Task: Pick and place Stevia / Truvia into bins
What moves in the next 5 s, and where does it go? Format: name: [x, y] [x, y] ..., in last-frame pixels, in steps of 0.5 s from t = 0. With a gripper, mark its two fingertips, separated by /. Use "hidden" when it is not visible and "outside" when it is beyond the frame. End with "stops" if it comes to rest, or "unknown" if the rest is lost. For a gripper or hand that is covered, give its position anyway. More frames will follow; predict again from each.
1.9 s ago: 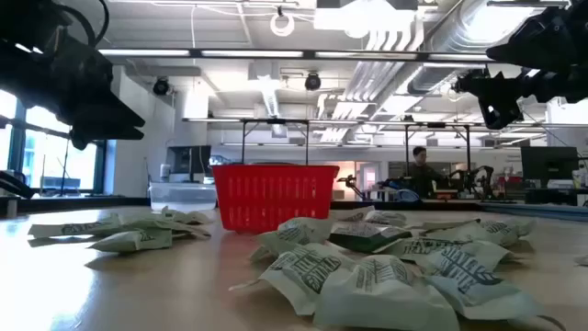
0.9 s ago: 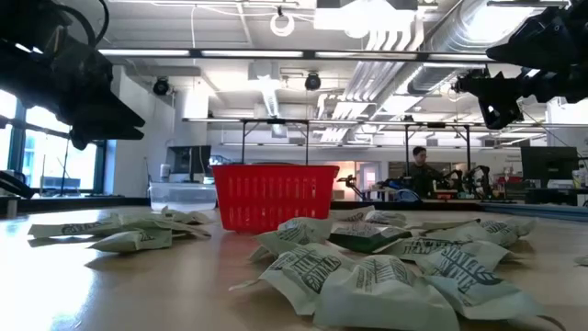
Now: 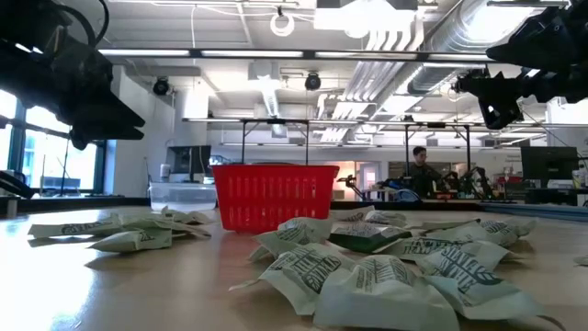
robot's left gripper: [143, 136]/[144, 124] [143, 136]/[144, 124] [148, 129]/[150, 116] [152, 104]/[159, 92] [157, 90]/[162, 74] [159, 88]/[162, 67] [159, 89]/[162, 68] [161, 49]/[157, 24] [181, 102]/[189, 81] [170, 175]/[190, 164] [157, 197]/[190, 189]
robot's right gripper: [486, 55]/[462, 83] [486, 55]/[462, 83] [486, 55]/[462, 83] [454, 78]/[447, 86] [461, 22]/[455, 41] [466, 15]/[461, 42] outside/[464, 29] outside/[460, 21] [440, 78]/[453, 101] [453, 108]/[471, 126] [457, 113]/[475, 129]

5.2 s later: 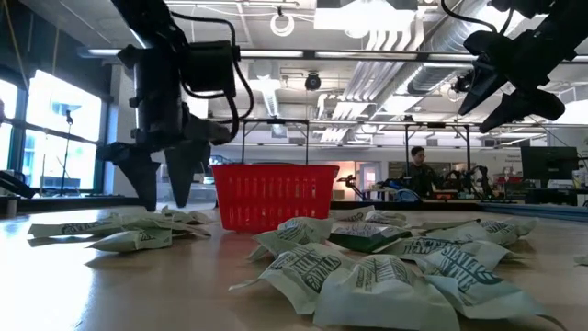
pale green stevia packet: [178, 216] [178, 217] [227, 184] [292, 139] [269, 162] hidden hidden hidden hidden hidden hidden
pale green stevia packet: [386, 218] [386, 218] [386, 218] [386, 218] [386, 218] [386, 218] [386, 218] [353, 175] [321, 132] hidden hidden
robot's left gripper: [156, 212]/[185, 207] [173, 218]/[174, 218] [250, 152]/[251, 152] [293, 134]/[294, 133] [271, 159]/[273, 158] [256, 160]/[271, 150] [197, 133]/[206, 130] [184, 134]/[189, 135] [200, 116]/[209, 106] [154, 142]/[160, 126] [162, 143]/[169, 128]
robot's right gripper: [459, 115]/[477, 131] [459, 116]/[477, 130] [459, 116]/[477, 130] [459, 119]/[476, 134] [443, 136]/[446, 150] [415, 159]/[417, 175] [379, 205]/[389, 212] [379, 223]/[381, 224] [320, 139]/[320, 139] [266, 127]/[269, 133] [265, 140]/[274, 146]

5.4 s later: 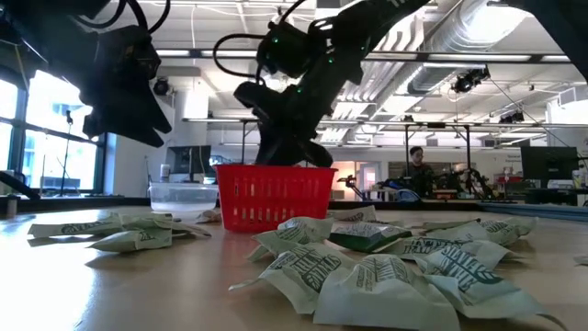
red plastic basket: [275, 198] [300, 200] stops
robot's left gripper: [164, 143]/[172, 128] [165, 142]/[173, 128] [164, 143]/[172, 129] [164, 144]/[172, 130] [165, 143]/[174, 130] [165, 143]/[174, 130] [154, 163]/[160, 151] [181, 174]/[185, 168] [189, 203]/[207, 195] [202, 227]/[223, 224] [204, 228]/[204, 228]
robot's right gripper: [254, 181]/[256, 183] [276, 173]/[277, 174] [360, 177]/[363, 178] [346, 208]/[351, 202] [366, 228]/[368, 228] [310, 144]/[311, 145] [302, 126]/[308, 148] [377, 98]/[397, 113] [463, 105]/[485, 100] [464, 100]/[476, 92] [557, 135]/[572, 121]

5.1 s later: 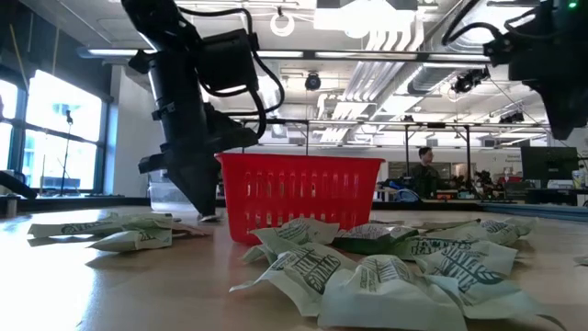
robot's left gripper: [202, 228]/[203, 228] [267, 120]/[267, 120] [292, 151]/[298, 145] [236, 132]/[255, 112] [189, 87]/[197, 76] [140, 109]/[148, 99] [100, 158]/[104, 148] [103, 174]/[111, 165] [112, 201]/[136, 185] [110, 235]/[130, 230] [158, 226]/[159, 226]
robot's right gripper: [564, 138]/[582, 126] [564, 157]/[580, 151] [526, 170]/[523, 175] [486, 183]/[473, 189] [368, 194]/[375, 190] [333, 221]/[336, 215] [348, 214]/[349, 214] [297, 109]/[298, 112] [298, 101]/[306, 131] [386, 91]/[391, 98] [466, 115]/[479, 123]

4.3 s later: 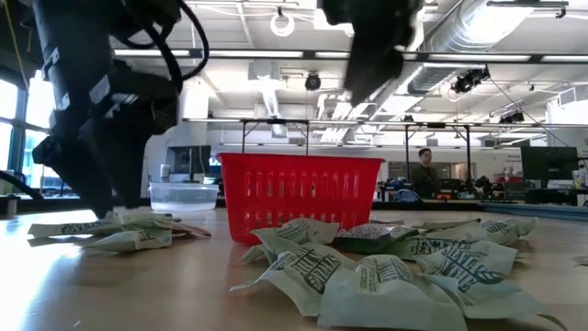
pale green stevia packet: [75, 228] [75, 228] [75, 228] [75, 228] [76, 228] [77, 228] [79, 229] [131, 197] hidden hidden hidden
robot's left gripper: [109, 219]/[135, 207] [131, 233]/[140, 231] [231, 170]/[232, 169] [275, 132]/[276, 131] [224, 164]/[239, 146] [78, 176]/[87, 169] [79, 239]/[95, 236] [96, 224]/[97, 225] [284, 119]/[287, 115] [272, 127]/[286, 103] [169, 124]/[178, 103]
robot's right gripper: [348, 91]/[354, 106] [438, 106]/[448, 112] [474, 101]/[487, 114] [480, 100]/[491, 113] [482, 103]/[486, 119] [472, 153]/[472, 160] [477, 171]/[475, 176] [477, 173]/[477, 176] [480, 174]/[479, 173] [528, 165]/[496, 170] [580, 188]/[487, 187]

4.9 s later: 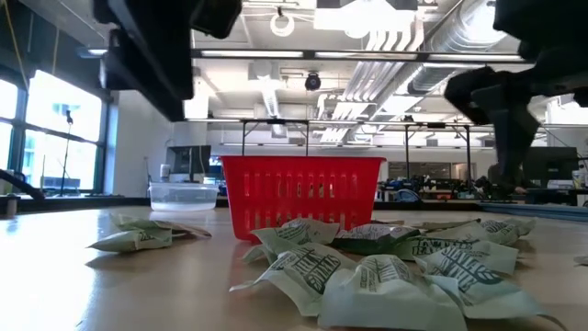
pale green stevia packet: [501, 230] [516, 233] [428, 116] hidden hidden hidden hidden hidden hidden hidden hidden
robot's left gripper: [181, 122]/[191, 100] [118, 133]/[121, 116] [110, 137]/[111, 123] [88, 193]/[97, 182] [157, 190]/[166, 177] [241, 171]/[236, 172] [258, 198]/[249, 204] [255, 218]/[248, 221] [222, 187]/[222, 186] [296, 126]/[297, 123] [291, 145]/[305, 129]
robot's right gripper: outside/[504, 182] [560, 265]/[509, 257] [420, 121]/[418, 122] [343, 115]/[336, 126] [417, 105]/[400, 123] [504, 103]/[487, 112] [502, 103]/[492, 111] [501, 104]/[494, 112] [493, 93]/[489, 96] [519, 138]/[515, 146] [454, 113]/[452, 121]

